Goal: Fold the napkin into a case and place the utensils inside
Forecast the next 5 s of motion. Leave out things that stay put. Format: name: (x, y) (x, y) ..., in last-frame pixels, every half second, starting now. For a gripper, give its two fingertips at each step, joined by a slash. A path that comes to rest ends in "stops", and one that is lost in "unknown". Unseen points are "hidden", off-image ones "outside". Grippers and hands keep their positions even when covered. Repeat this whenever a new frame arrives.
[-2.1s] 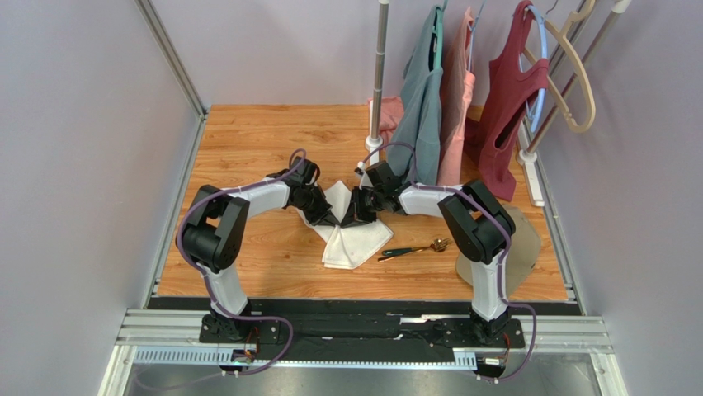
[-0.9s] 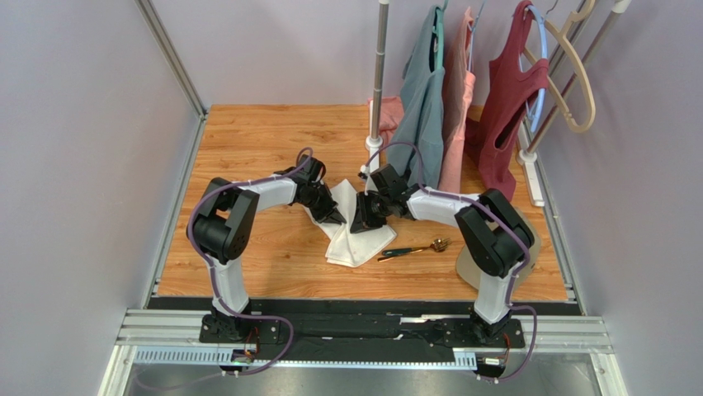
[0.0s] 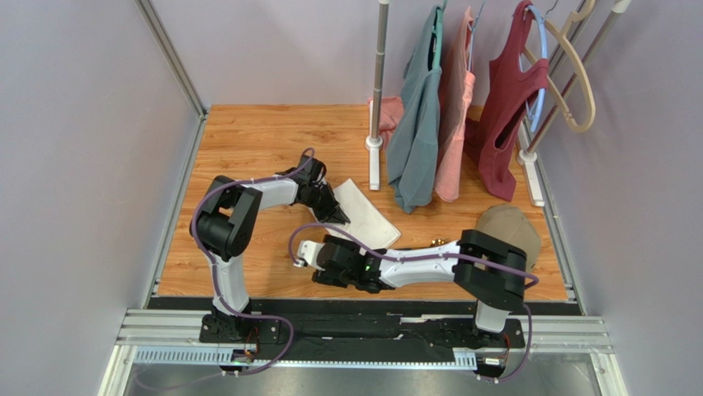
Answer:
white cloth napkin: (356, 223) (356, 222) (355, 222) (354, 222) (354, 222) (351, 223) (347, 227) (343, 229) stops
robot's left gripper: (349, 222)/(349, 222) (348, 221)/(348, 221) (348, 221)/(348, 221) (349, 222)/(349, 222) (350, 221)/(350, 221) (346, 221)/(346, 221) (336, 225)/(336, 225) (335, 229)/(344, 226) (330, 221)/(343, 217) (303, 194)/(310, 194) (303, 202)/(308, 203)
robot's right gripper: (336, 270)/(343, 247) (340, 256)/(344, 245) (359, 236)/(360, 234) (372, 254)/(377, 251) (366, 229)/(384, 224) (365, 229)/(369, 228) (351, 245)/(355, 244) (349, 235)/(356, 233) (350, 252)/(351, 252) (339, 225)/(344, 224) (330, 206)/(335, 205)

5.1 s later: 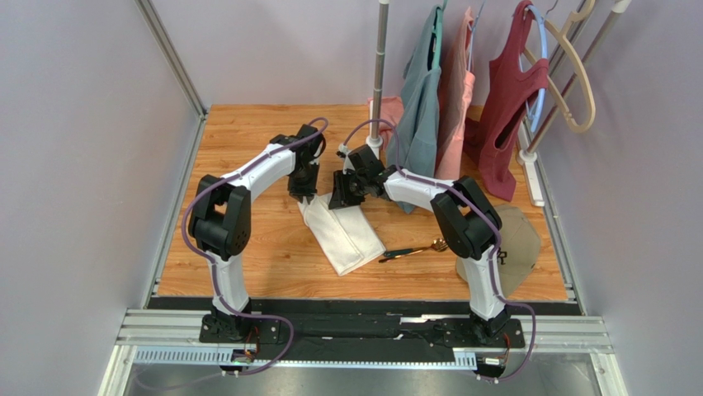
robot's left gripper: (304, 201)/(309, 202) (310, 202)/(314, 202) (314, 202)/(314, 202) (322, 199)/(322, 199) (315, 202)/(330, 201) (329, 201)/(330, 201) (330, 205)/(330, 205) (331, 204)/(331, 204) (332, 202)/(332, 202) (330, 201)/(333, 201) (328, 190)/(328, 190)
robot's right gripper: (331, 207)/(336, 206) (333, 203)/(335, 203) (334, 202)/(335, 202) (331, 200)/(332, 200) (341, 198)/(343, 198) (349, 221)/(351, 221) (350, 249)/(351, 249) (356, 257)/(356, 257) (354, 255)/(355, 255) (355, 256)/(355, 256) (351, 249)/(351, 248)

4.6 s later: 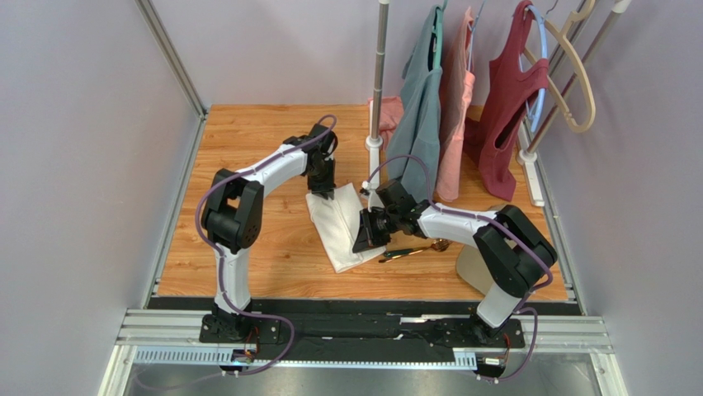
robot's left gripper: (328, 197)/(332, 197) (329, 193)/(329, 193) (333, 196)/(333, 196) (327, 194)/(332, 193) (345, 224)/(356, 224) (344, 234)/(360, 237) (347, 231)/(362, 236) (346, 204)/(357, 204) (336, 213)/(346, 213) (332, 215)/(342, 214) (325, 220)/(334, 218)
robot's right gripper: (353, 251)/(353, 251) (351, 250)/(351, 250) (353, 267)/(353, 266) (359, 257)/(362, 257) (374, 221)/(392, 220) (379, 240)/(386, 240) (371, 246)/(372, 246) (357, 222)/(372, 223) (355, 211)/(368, 212) (351, 212)/(363, 210) (357, 209)/(357, 209)

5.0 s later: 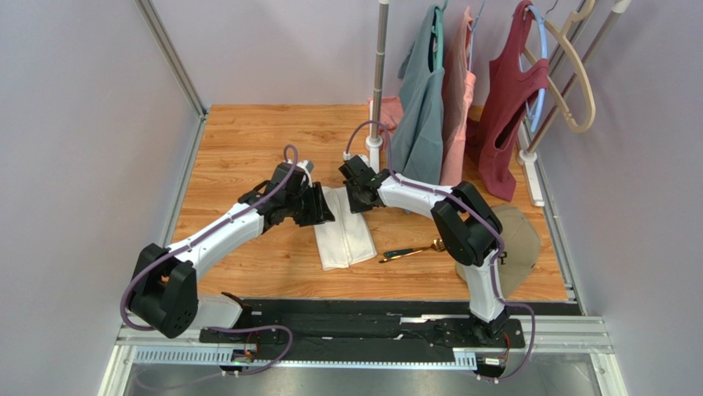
robot's left gripper: (324, 220)/(333, 218) (326, 210)/(337, 201) (321, 202)/(327, 189) (323, 194)/(331, 176) (324, 187)/(334, 170) (327, 188)/(338, 171) (332, 194)/(343, 178) (321, 179)/(333, 165) (296, 192)/(308, 184) (309, 217)/(315, 213) (318, 228)/(319, 228)
robot's right gripper: (357, 209)/(357, 209) (358, 210)/(358, 210) (356, 198)/(356, 198) (351, 200)/(351, 200) (347, 200)/(347, 200) (346, 199)/(346, 199) (346, 200)/(346, 200) (347, 204)/(347, 204) (345, 209)/(345, 209) (340, 217)/(340, 217) (343, 218)/(343, 218)

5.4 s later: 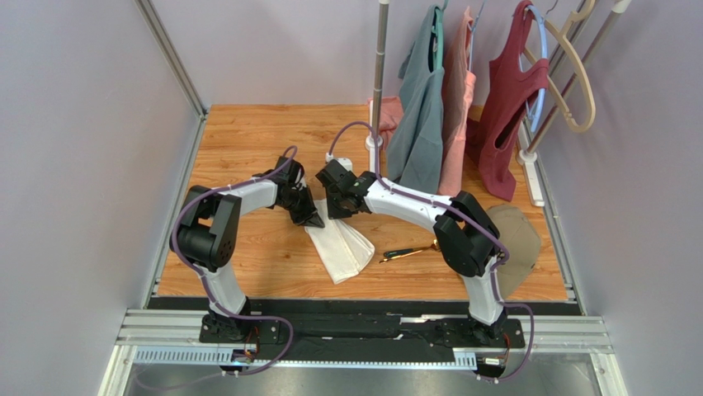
robot's left gripper: (323, 225)/(323, 225) (325, 225)/(325, 225) (317, 225)/(317, 225) (309, 200)/(309, 200) (317, 190)/(318, 189) (318, 186)/(326, 180) (330, 182)/(339, 176) (346, 197)/(353, 195) (336, 203)/(336, 203) (328, 205)/(328, 205) (311, 187)/(320, 183)
robot's right gripper: (334, 216)/(334, 216) (326, 227)/(326, 227) (322, 229)/(322, 229) (314, 231)/(323, 230) (314, 234)/(324, 229) (323, 232)/(331, 227) (325, 233)/(331, 227) (328, 234)/(333, 229) stops

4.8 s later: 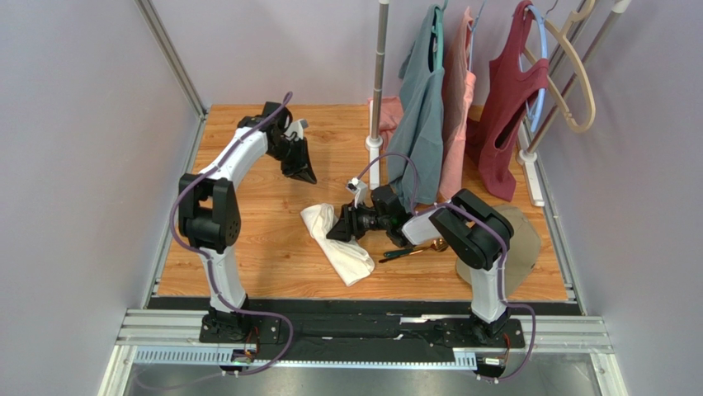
robot's left gripper: (316, 182)/(317, 182) (316, 202)/(333, 196) (324, 201)/(340, 197) (324, 210)/(337, 208) (334, 212)/(334, 212) (327, 217)/(327, 217) (328, 216)/(328, 216) (327, 216)/(327, 216) (328, 214)/(328, 214) (324, 214)/(330, 212) (314, 212)/(325, 208)
robot's right gripper: (327, 237)/(334, 233) (328, 239)/(334, 234) (329, 240)/(335, 235) (329, 240)/(336, 236) (330, 241)/(337, 237) (336, 249)/(345, 246) (345, 263)/(353, 263) (352, 261)/(364, 260) (338, 234)/(346, 233) (337, 238)/(338, 238) (337, 238)/(338, 238)

